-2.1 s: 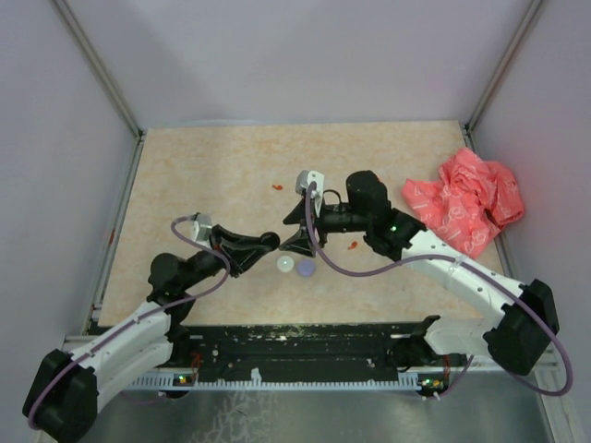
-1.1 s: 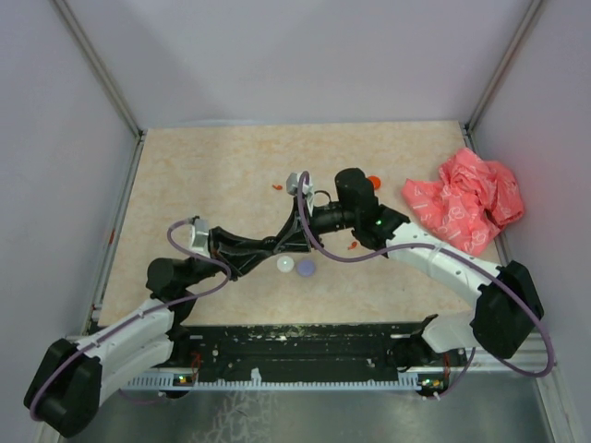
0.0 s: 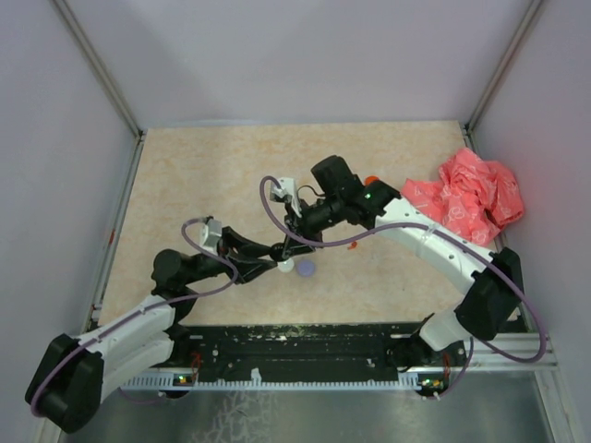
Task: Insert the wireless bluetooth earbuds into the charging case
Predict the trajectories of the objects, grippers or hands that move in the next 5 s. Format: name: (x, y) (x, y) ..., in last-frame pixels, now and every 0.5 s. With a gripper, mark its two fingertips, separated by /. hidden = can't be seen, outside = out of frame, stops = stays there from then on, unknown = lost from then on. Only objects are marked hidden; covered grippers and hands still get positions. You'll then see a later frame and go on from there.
black charging case: (278, 251) (280, 254) (281, 253) (281, 253) (281, 255) (274, 246) (269, 242) stops
robot's left gripper: (275, 250)/(277, 262) (278, 251)/(279, 262) (278, 254)/(279, 259) (278, 255)/(279, 259) (280, 260)/(280, 265) (272, 248)/(274, 251) (266, 247)/(269, 250) stops
robot's right gripper: (282, 255)/(282, 249) (281, 259)/(281, 254) (282, 257)/(282, 252) (281, 257)/(282, 248) (282, 248)/(284, 237) (294, 240)/(301, 227) (319, 236)/(331, 228) (319, 236)/(330, 231) (318, 246)/(329, 241) (325, 244)/(335, 238) (342, 233)/(352, 230)

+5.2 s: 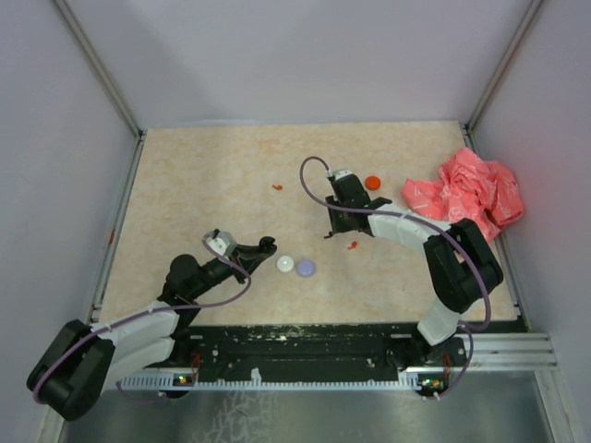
robot's left gripper: (266, 249)/(268, 253) (266, 250)/(269, 253) (266, 250)/(269, 253) (266, 250)/(269, 253) (267, 250)/(269, 253) (267, 249)/(269, 252) (260, 240)/(263, 243) (258, 235)/(261, 239) stops
robot's right gripper: (334, 226)/(343, 224) (328, 231)/(335, 230) (328, 232)/(334, 232) (324, 232)/(329, 231) (325, 235)/(329, 233) (324, 236)/(327, 235) (297, 206)/(300, 204) (273, 218)/(276, 216) (260, 224)/(262, 221) (257, 227)/(259, 224) (256, 230)/(258, 227)

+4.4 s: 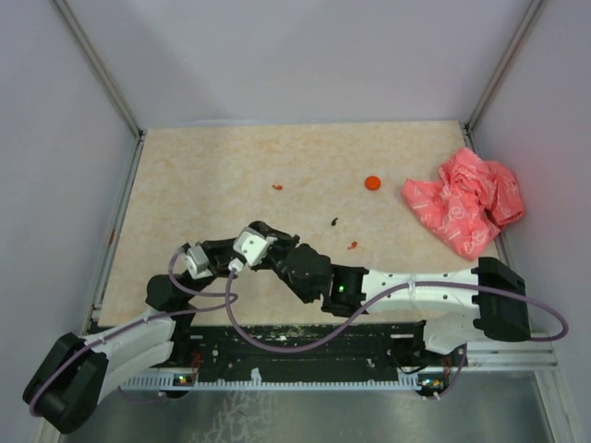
robot's right gripper: (257, 226)/(259, 224) (256, 229)/(258, 226) (255, 232)/(258, 227) (250, 235)/(257, 226) (253, 226)/(269, 208) (256, 237)/(272, 218) (258, 231)/(277, 215) (264, 226)/(283, 211) (283, 229)/(302, 216) (303, 241)/(319, 231) (324, 233)/(341, 227)

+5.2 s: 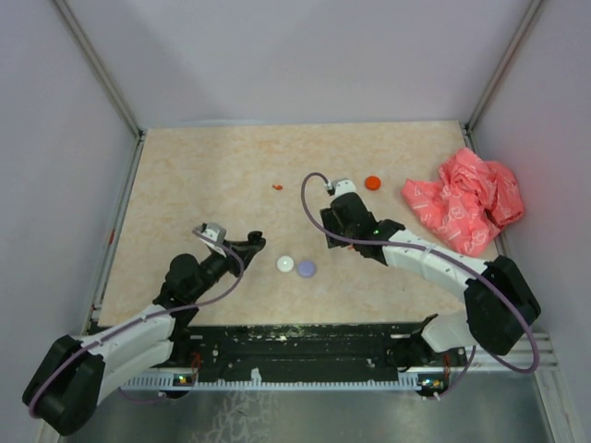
black charging case: (256, 239) (263, 246) (270, 253) stops
robot's left gripper: (256, 243)/(259, 245) (261, 248)/(264, 250) (270, 256)/(273, 256) (266, 257)/(272, 257) (252, 259)/(269, 257) (249, 289)/(268, 286) (243, 316)/(256, 314) (240, 327)/(248, 326) stops

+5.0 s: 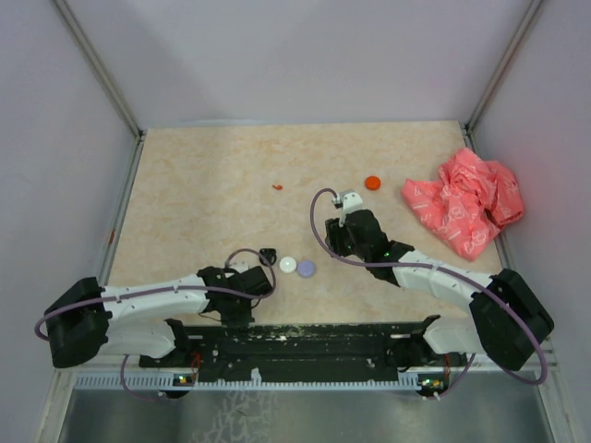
robot's left gripper: (245, 326)/(245, 326) (246, 322)/(249, 321) (241, 329)/(248, 328) (241, 331)/(247, 331) (241, 328)/(248, 328) (245, 327)/(246, 327) (255, 315)/(256, 315) (246, 326)/(253, 326) (249, 327)/(256, 327) stops

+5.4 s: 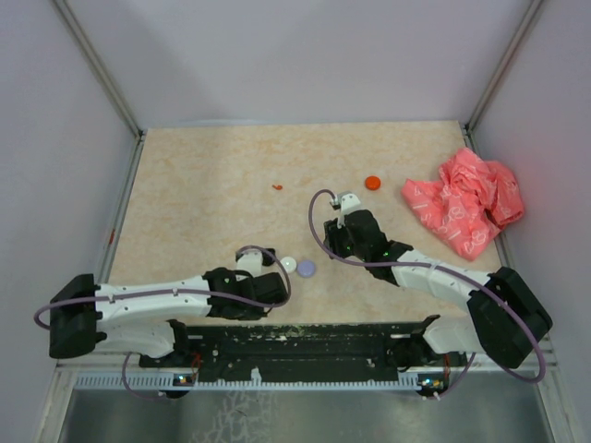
black charging case: (267, 257) (267, 257) (267, 257) (267, 257) hidden hidden hidden hidden hidden hidden (273, 230)
robot's left gripper: (256, 311)/(256, 311) (253, 298)/(260, 298) (254, 310)/(257, 310) (271, 289)/(272, 289) (267, 272)/(275, 273) (258, 256)/(276, 259) (259, 257)/(280, 256) (256, 263)/(277, 260) (258, 259)/(274, 257) (257, 247)/(272, 248) (268, 229)/(281, 237)
robot's right gripper: (325, 242)/(338, 237) (326, 242)/(338, 237) (326, 242)/(338, 237) (326, 242)/(338, 237) (325, 243)/(336, 239) (324, 244)/(336, 240) (324, 245)/(335, 240) (321, 244)/(332, 239) (320, 244)/(331, 239) (313, 243)/(324, 238) (291, 221)/(301, 215)

